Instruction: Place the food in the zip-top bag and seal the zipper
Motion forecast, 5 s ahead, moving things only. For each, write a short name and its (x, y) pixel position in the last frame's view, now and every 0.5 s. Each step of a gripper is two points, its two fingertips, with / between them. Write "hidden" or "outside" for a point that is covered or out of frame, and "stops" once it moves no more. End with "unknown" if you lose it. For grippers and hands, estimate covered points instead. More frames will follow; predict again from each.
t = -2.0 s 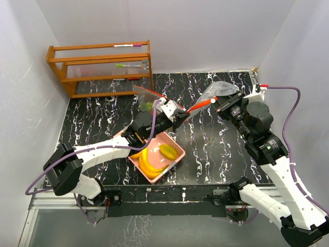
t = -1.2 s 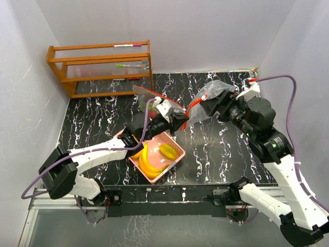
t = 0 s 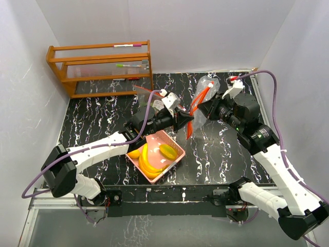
clear zip-top bag with orange zipper: (202, 104) (202, 105) (197, 109) (200, 111) (200, 116) (202, 114) (206, 112) (206, 113) (207, 114) (206, 117) (204, 122)
robot's left gripper: (194, 117)/(194, 117) (195, 118)/(195, 118) (197, 119)/(197, 120) (189, 113)/(198, 124) (194, 104)/(204, 117) (197, 107)/(204, 115) (196, 108)/(204, 117) (195, 111)/(202, 119) (195, 109)/(201, 118) (195, 109)/(201, 116) (200, 111)/(204, 115)
robot's right gripper: (199, 104)/(200, 104) (197, 103)/(200, 103) (192, 102)/(194, 102) (202, 105)/(204, 105) (200, 106)/(201, 106) (200, 108)/(202, 108) (203, 110)/(205, 110) (204, 111)/(205, 111) (204, 111)/(205, 111) (204, 113)/(206, 113) (202, 116)/(203, 115)

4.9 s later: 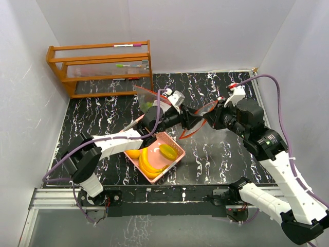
clear zip-top bag with orange zipper: (205, 122) (204, 121) (203, 115) (188, 112) (165, 95) (147, 94) (138, 98) (137, 99) (136, 101) (135, 101) (142, 105)
yellow banana bunch: (151, 163) (151, 163) (151, 163) (151, 163) (151, 163) (151, 163) (151, 163) (151, 163) (153, 161) (155, 144) (166, 128)
yellow-green starfruit: (168, 152) (168, 152) (168, 152) (168, 152) (168, 152) (168, 152) (168, 152) hidden (155, 139) (145, 135) (142, 134)
robot's left gripper: (198, 111)/(203, 116) (204, 113)/(204, 113) (186, 103)/(186, 104) (180, 103)/(180, 104) (168, 88)/(168, 89) (119, 79)/(120, 79) (121, 88)/(121, 88) (121, 91)/(122, 91) (120, 95)/(120, 95) (120, 94)/(120, 94) (127, 94)/(127, 95)
robot's right gripper: (203, 115)/(205, 115) (203, 117)/(204, 117) (219, 121)/(221, 122) (213, 116)/(224, 117) (202, 116)/(215, 113) (188, 129)/(197, 128) (153, 155)/(164, 149) (142, 159)/(154, 152) (141, 161)/(148, 157) (141, 147)/(147, 145) (166, 128)/(171, 124)

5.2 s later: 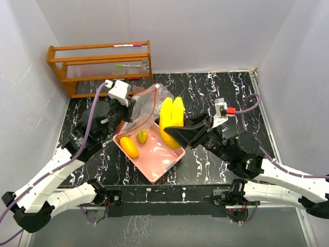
clear zip-top bag with orange zipper: (145, 107) (153, 116) (160, 117) (160, 121) (161, 122) (166, 122) (174, 114) (170, 117) (157, 112) (131, 102) (118, 102)
yellow banana bunch: (172, 122) (171, 121) (164, 117) (172, 106) (164, 108) (162, 114) (166, 120) (164, 124) (151, 121) (126, 112) (114, 110)
robot's left gripper: (135, 99)/(135, 100) (150, 108)/(150, 108) (156, 111)/(156, 111) (157, 111)/(157, 111) (158, 112)/(158, 113) (157, 110)/(157, 110) (160, 103)/(160, 103) (162, 105)/(162, 105) (147, 97)/(147, 98) (115, 86)/(116, 86) (99, 88)/(100, 88)
robot's right gripper: (165, 126)/(168, 121) (170, 128)/(170, 119) (160, 126)/(159, 117) (167, 108)/(168, 103) (156, 109)/(160, 106) (155, 118)/(162, 115) (153, 125)/(165, 120) (156, 127)/(174, 114) (168, 130)/(185, 118) (151, 147)/(168, 136) (131, 142)/(147, 135)

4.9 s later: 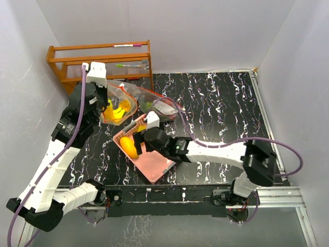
clear zip-top bag with orange zipper: (119, 102) (113, 103) (113, 104) (115, 105) (118, 108) (129, 110) (137, 114) (140, 110) (140, 108) (144, 101) (147, 101)
yellow banana bunch: (115, 111) (109, 110) (110, 112) (112, 114) (115, 116) (125, 119) (133, 123) (135, 121) (138, 119) (140, 116) (142, 117)
yellow-orange mango: (130, 148) (130, 148) (131, 148) (138, 149) (151, 139) (139, 131) (139, 113) (141, 111) (145, 111) (148, 101) (151, 98)
robot's left gripper: (100, 86)/(101, 86) (100, 90)/(100, 90) (100, 91)/(100, 91) (100, 92)/(101, 92) (104, 92)/(104, 92) (118, 95)/(118, 95) (128, 105)/(128, 105) (133, 104)/(133, 104) (138, 106)/(139, 106) (140, 103)/(140, 103) (143, 107)/(143, 108)
robot's right gripper: (135, 144)/(152, 136) (124, 140)/(135, 134) (123, 148)/(134, 141) (130, 149)/(140, 143) (144, 139)/(152, 130) (129, 131)/(137, 122) (133, 113)/(145, 108) (135, 108)/(148, 106) (136, 112)/(150, 108) (140, 97)/(155, 97) (145, 95)/(161, 97)

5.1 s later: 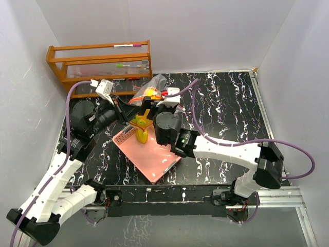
clear zip-top bag with orange zipper: (148, 101) (147, 108) (129, 98) (112, 102) (108, 107) (112, 108) (117, 108) (145, 129) (151, 136) stops
yellow banana bunch: (143, 118) (142, 119) (125, 108) (107, 112) (103, 117) (106, 119) (111, 119) (139, 138) (145, 142) stops
yellow-orange mango: (151, 99) (149, 112) (129, 101) (111, 106) (107, 111) (110, 112) (115, 112) (145, 134) (149, 139) stops
yellow-green starfruit: (142, 134) (142, 134) (142, 134) (142, 134) (142, 134) (145, 134) (149, 132) (179, 124) (157, 138) (153, 140) (152, 141)
robot's left gripper: (142, 107)/(143, 107) (143, 103)/(143, 103) (118, 85)/(119, 85) (97, 88)/(97, 88) (89, 90)/(89, 90) (90, 92)/(91, 92) (101, 92)/(102, 92) (136, 114)/(137, 114) (147, 124)/(147, 124) (147, 126)/(147, 126) (147, 128)/(147, 128)
robot's right gripper: (143, 97)/(161, 98) (151, 103)/(172, 99) (152, 130)/(170, 124) (135, 142)/(152, 136) (133, 133)/(149, 129) (139, 134)/(146, 133) (149, 134)/(157, 132) (178, 126)/(186, 122) (156, 141)/(162, 135) (152, 138)/(160, 135) (147, 139)/(163, 134)

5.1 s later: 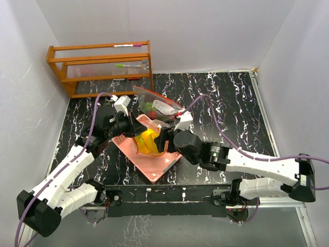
clear zip-top bag with orange zipper: (150, 138) (152, 138) (152, 137) (152, 133) (149, 130) (143, 136) (149, 141) (155, 144) (161, 147) (161, 149) (161, 151)
yellow banana bunch: (145, 144) (147, 143) (147, 143) (148, 142) (147, 141) (142, 146) (149, 154) (152, 153) (154, 153) (155, 156) (155, 157)
yellow-orange mango: (150, 140) (152, 141) (152, 141) (155, 139) (155, 136) (148, 140) (156, 146) (158, 147) (161, 148) (162, 150) (162, 151)
yellow-green starfruit: (152, 141) (154, 143) (154, 144) (152, 139) (146, 133) (142, 137) (149, 138) (152, 140) (154, 141) (155, 140) (156, 142)
robot's left gripper: (147, 128)/(147, 128) (146, 128)/(147, 128) (146, 128)/(146, 128) (143, 126)/(143, 126) (134, 120)/(134, 120) (140, 130)/(140, 130) (145, 138)/(146, 139) (140, 122)/(152, 130) (138, 115)/(150, 125) (149, 112)/(157, 130) (157, 121)/(160, 139)
robot's right gripper: (155, 139)/(168, 136) (166, 147)/(176, 146) (164, 145)/(171, 144) (160, 137)/(161, 137) (154, 124)/(155, 124) (146, 126)/(147, 125) (153, 125)/(154, 124) (161, 129)/(162, 129) (168, 140)/(169, 139) (168, 145)/(168, 144) (169, 146)/(170, 145)

